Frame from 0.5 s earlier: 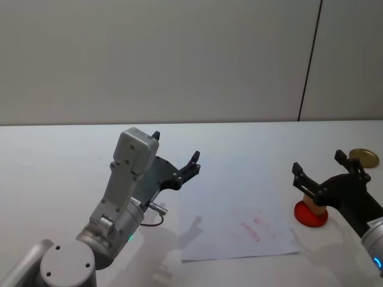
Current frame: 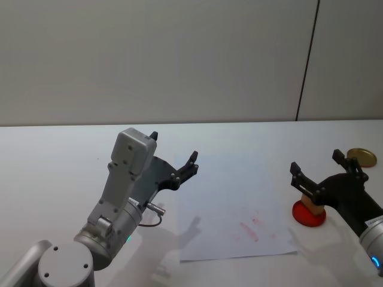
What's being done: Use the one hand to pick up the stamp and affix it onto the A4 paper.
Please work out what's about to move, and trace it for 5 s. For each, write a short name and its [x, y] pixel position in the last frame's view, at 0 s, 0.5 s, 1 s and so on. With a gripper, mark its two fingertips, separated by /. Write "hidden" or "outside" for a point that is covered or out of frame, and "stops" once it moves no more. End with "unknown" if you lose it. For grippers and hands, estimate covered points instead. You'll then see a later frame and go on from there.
wooden stamp: [313, 202] [314, 202] [314, 202] [315, 202] [315, 202] [312, 198] [308, 194] [285, 189] [250, 197] [223, 208] [209, 220]
robot's right gripper: [294, 168]/[333, 156] [297, 177]/[335, 164] [304, 195]/[339, 181] [303, 203]/[336, 189] [302, 209]/[328, 197] [308, 208]/[320, 203] [309, 202]/[316, 199] [284, 195]/[291, 191] [251, 202]/[258, 198] [223, 215]/[229, 209] [209, 227]/[215, 221]

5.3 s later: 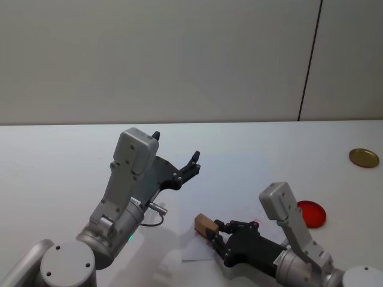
wooden stamp: [206, 227] [209, 226] [211, 224] [239, 198] [278, 185] [300, 188] [309, 193] [314, 197] [316, 201] [315, 206] [318, 209]
robot's right gripper: [207, 233]/[213, 227] [206, 238]/[212, 232] [210, 235]/[216, 229] [239, 199]/[246, 194] [282, 189]/[288, 185] [305, 195]/[312, 191] [312, 200]/[319, 196] [316, 204]/[322, 200] [316, 208]/[323, 203] [313, 212]/[323, 205] [306, 207]/[330, 191]

